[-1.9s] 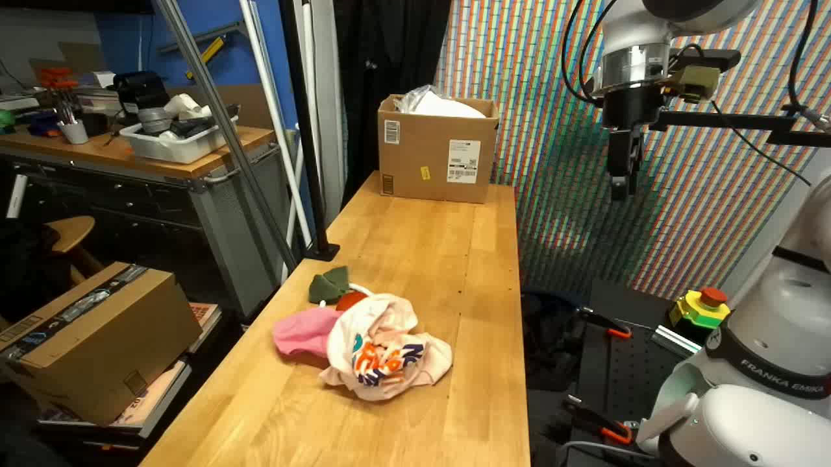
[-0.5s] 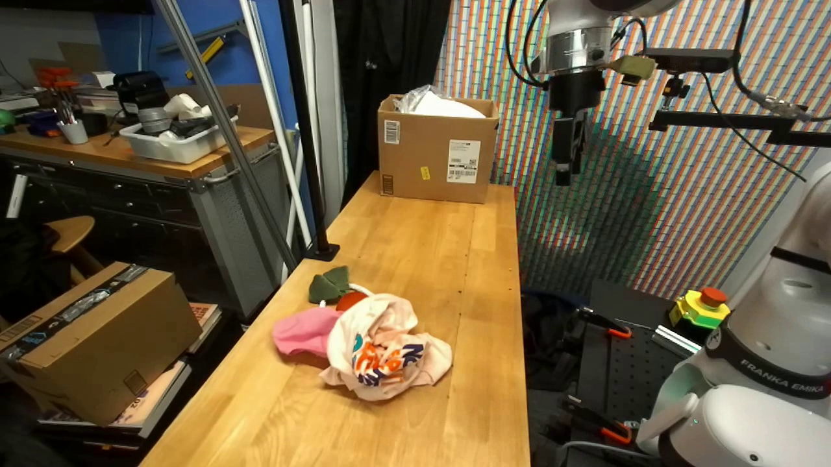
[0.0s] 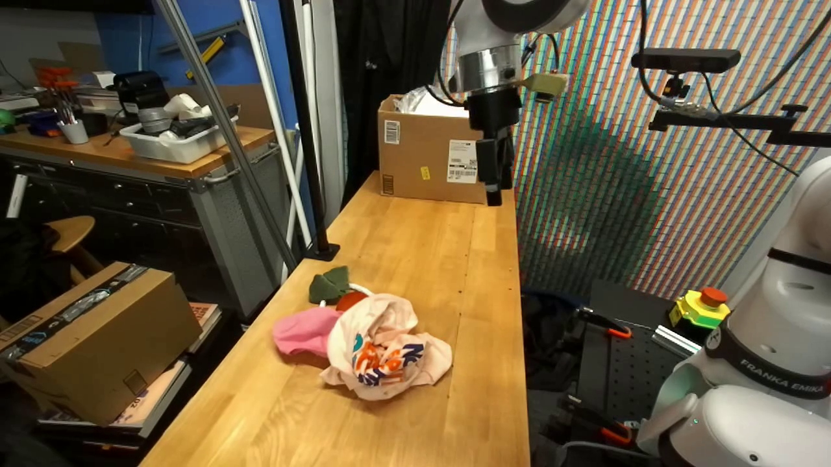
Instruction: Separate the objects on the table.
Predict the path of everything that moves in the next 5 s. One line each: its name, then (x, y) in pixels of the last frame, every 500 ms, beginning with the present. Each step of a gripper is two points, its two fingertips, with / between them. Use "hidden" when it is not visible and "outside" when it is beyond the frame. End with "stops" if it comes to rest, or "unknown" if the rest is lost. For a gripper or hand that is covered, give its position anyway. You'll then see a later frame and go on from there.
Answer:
gripper: (506, 187)/(496, 203) (462, 207)/(452, 228) (433, 230)/(423, 252) (413, 256)/(402, 282) (403, 291)/(393, 320) (386, 311)/(375, 343) (384, 317)/(372, 350) (392, 329)/(378, 361) (394, 337)/(382, 362) (392, 346)/(389, 354) (393, 336)/(391, 340)

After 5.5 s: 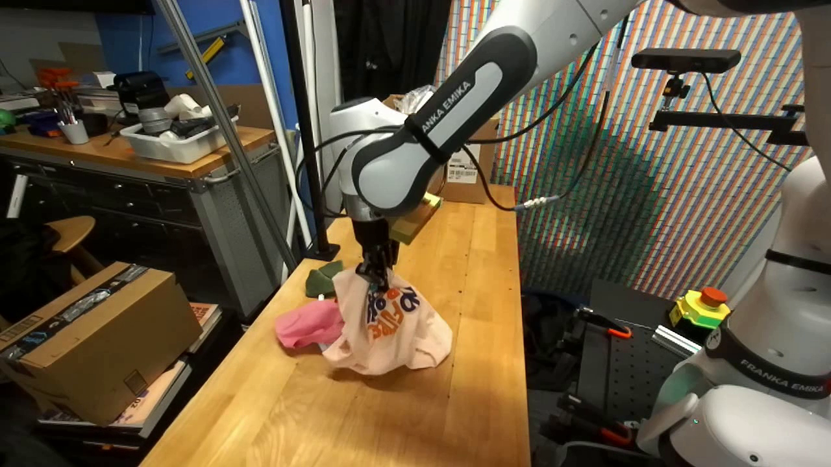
peach printed shirt: (386, 326) (376, 271) (384, 222) (414, 182) (433, 166) (444, 156) (440, 153) (442, 174) (445, 196) (447, 213) (447, 213)
pink cloth: (331, 326) (335, 321) (343, 324) (354, 332) stops
gripper: (387, 286)/(385, 289) (387, 218)/(384, 220) (403, 167)/(400, 169) (426, 137)/(423, 140) (446, 125)/(443, 127) (463, 115)/(459, 117) (457, 116)/(453, 116) (459, 120)/(454, 121) (469, 123)/(447, 127) (457, 138)/(427, 146) (434, 180)/(404, 192)

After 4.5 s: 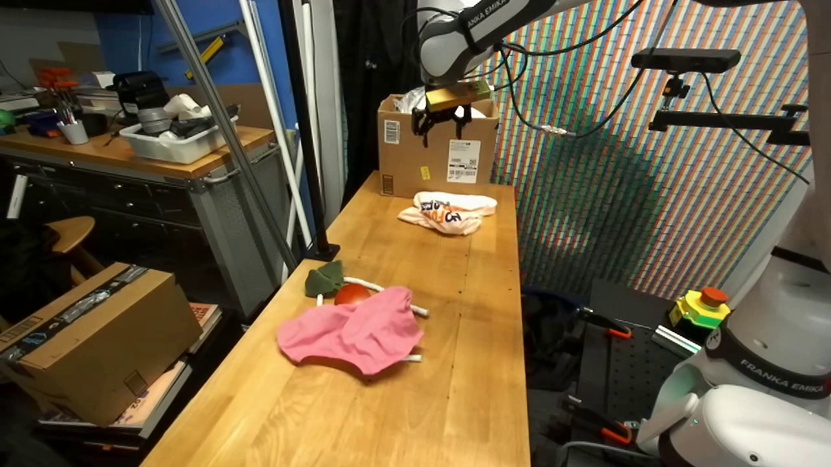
pink cloth: (355, 332) (355, 332) (355, 332) (355, 332) (355, 332) (355, 333) (355, 334) (355, 337) (355, 339) (357, 341) (366, 347)
gripper: (459, 136)/(428, 144) (435, 176)/(405, 188) (416, 229)/(392, 247) (414, 269)/(394, 290) (403, 285)/(380, 307) (400, 295)/(375, 317) (402, 300)/(378, 322) (405, 305)/(382, 328) (403, 318)/(392, 329) (400, 329)/(399, 329) (399, 325)/(398, 326)

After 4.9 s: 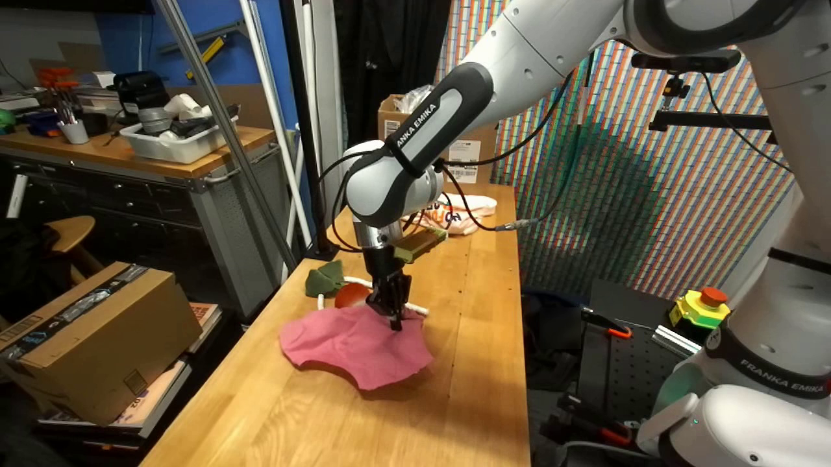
pink cloth: (360, 344) (385, 358) (410, 372) (430, 386) (431, 401) (434, 414) (438, 423) stops
gripper: (400, 327)/(399, 328) (404, 316)/(403, 316) (434, 308)/(434, 308) (459, 328)/(459, 328) (459, 355)/(459, 355) (454, 359)/(454, 359) (448, 360)/(444, 358) (434, 344)/(428, 352) (409, 309)/(401, 328) (378, 291)/(362, 316) (371, 274)/(348, 299)

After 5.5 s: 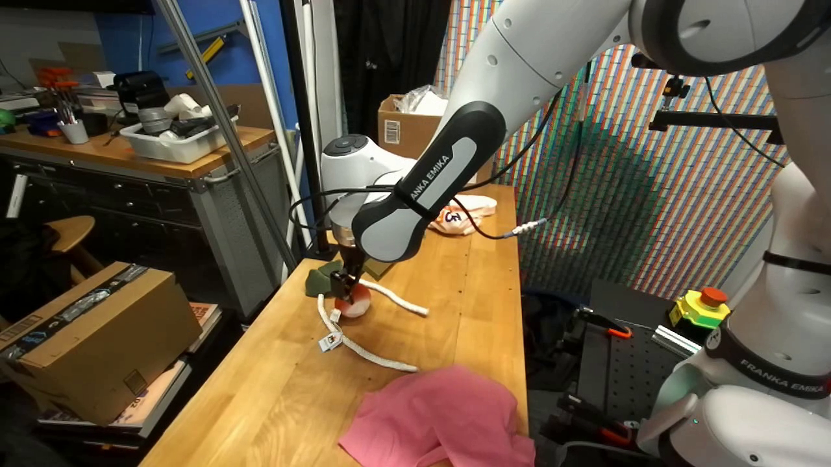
plush radish with green leaves: (338, 291) (338, 291) (338, 291) (338, 291) (339, 292) (339, 291) (337, 289) (335, 286) (334, 283) (333, 270) (364, 250)
gripper: (376, 275)/(351, 300) (375, 278)/(348, 304) (367, 281)/(342, 307) (368, 285)/(346, 308) (368, 299)/(348, 323) (367, 297)/(347, 321) (368, 292)/(348, 315) (363, 295)/(353, 307) (358, 291)/(354, 296) (355, 270)/(350, 274) (383, 247)/(378, 251)

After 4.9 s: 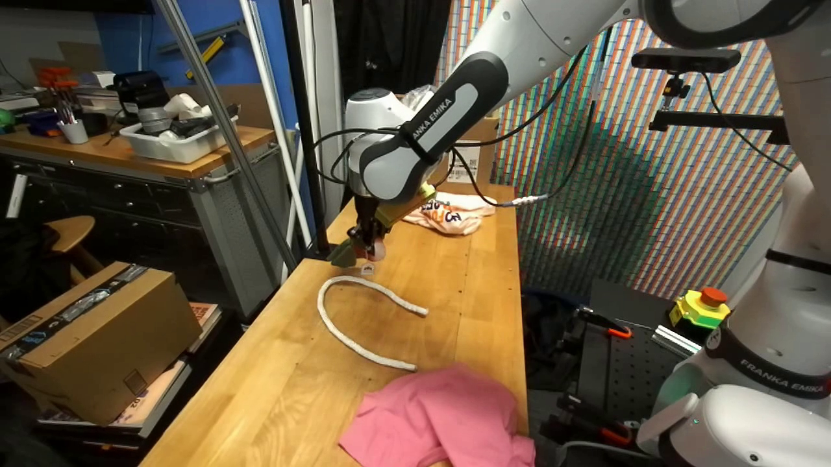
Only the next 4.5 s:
plush radish with green leaves: (358, 250) (400, 244) (421, 256) (440, 269) (446, 282) stops
gripper: (377, 249)/(373, 253) (418, 242)/(413, 245) (445, 250)/(439, 253) (460, 271)/(455, 274) (472, 276)/(452, 291) (468, 263)/(440, 283) (435, 256)/(407, 279) (409, 267)/(384, 292) (400, 286)/(379, 313) (396, 302)/(375, 331)

